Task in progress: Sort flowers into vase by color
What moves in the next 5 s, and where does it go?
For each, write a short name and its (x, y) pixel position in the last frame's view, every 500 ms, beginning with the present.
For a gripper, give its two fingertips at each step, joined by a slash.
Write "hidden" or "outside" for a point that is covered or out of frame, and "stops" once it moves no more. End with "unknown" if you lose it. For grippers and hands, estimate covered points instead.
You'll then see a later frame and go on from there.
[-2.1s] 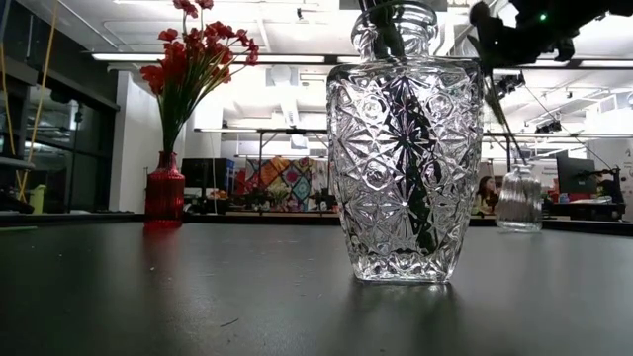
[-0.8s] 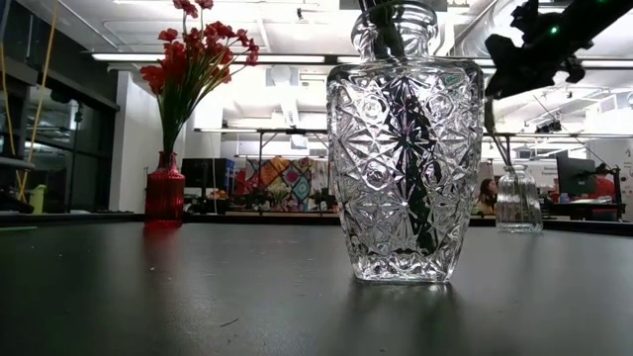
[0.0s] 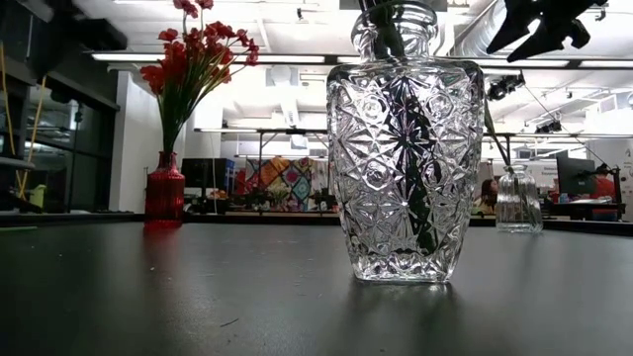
dark flower with leafy green stem: (10, 229) (10, 229) (10, 229) (10, 229) (19, 233) (38, 238) (39, 237) (36, 233) (36, 233) (36, 233) (47, 233)
right gripper: (488, 53)/(507, 61) (474, 65)/(491, 74) (471, 68)/(488, 76) (469, 70)/(486, 79) (474, 78)/(487, 89) (477, 82)/(487, 94) (478, 83)/(486, 95) (479, 83)/(486, 96) (479, 83)/(486, 96) (483, 90)/(488, 99) (483, 90)/(488, 99)

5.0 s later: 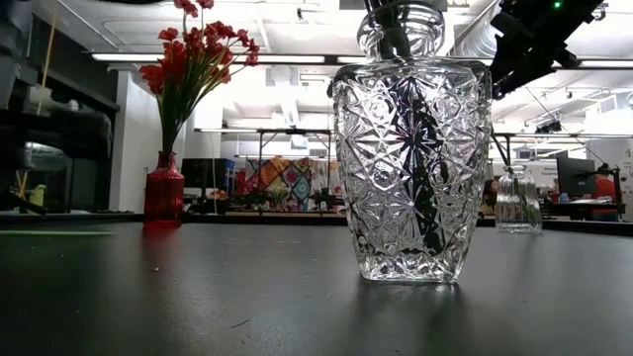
dark flower with leafy green stem: (47, 233) (193, 24) (285, 87) hidden hidden (480, 94) (480, 100) (480, 108) (481, 115) stops
left gripper: outside (176, 30)/(177, 35) (276, 97)/(276, 103) (368, 114)/(367, 120) (428, 104)/(427, 110) (472, 101)/(470, 106) (481, 107)/(479, 112) (482, 117)/(480, 122) (483, 125)/(481, 130) stops
right gripper: (483, 90)/(488, 99) (483, 90)/(488, 99) (483, 90)/(488, 99) (483, 90)/(488, 99) (475, 73)/(484, 81) (463, 45)/(478, 51) (488, 61)/(503, 64) (523, 87)/(536, 88) (546, 115)/(559, 114) (529, 145)/(538, 147) (513, 169)/(521, 174)

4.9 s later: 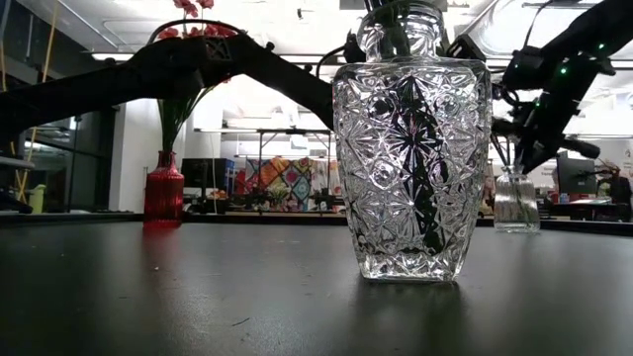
left gripper: (483, 125)/(481, 130) (483, 125)/(481, 130) (487, 123)/(485, 128) (483, 119)/(478, 128) (480, 115)/(471, 128) (468, 102)/(457, 119) (449, 83)/(438, 103) (431, 64)/(419, 87) outside outside outside
right gripper: (514, 169)/(522, 174) (505, 166)/(514, 172) (500, 164)/(508, 171) (497, 151)/(506, 156) (494, 138)/(503, 141) (493, 118)/(504, 122) (494, 95)/(506, 102) (496, 71)/(508, 82) (521, 47)/(536, 56) (533, 30)/(547, 39) (537, 16)/(546, 29)

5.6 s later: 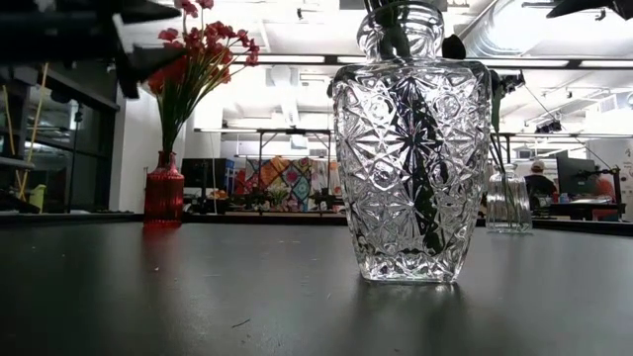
left gripper: (182, 13)/(188, 51) (183, 32)/(186, 64) (184, 52)/(184, 76) (184, 60)/(183, 82) (184, 60)/(183, 82) (184, 60)/(183, 82) (182, 59)/(181, 81) (174, 51)/(173, 75) (166, 43)/(165, 69) stops
right gripper: (542, 0)/(546, 17) outside outside outside outside outside outside outside (526, 87)/(530, 91) stops

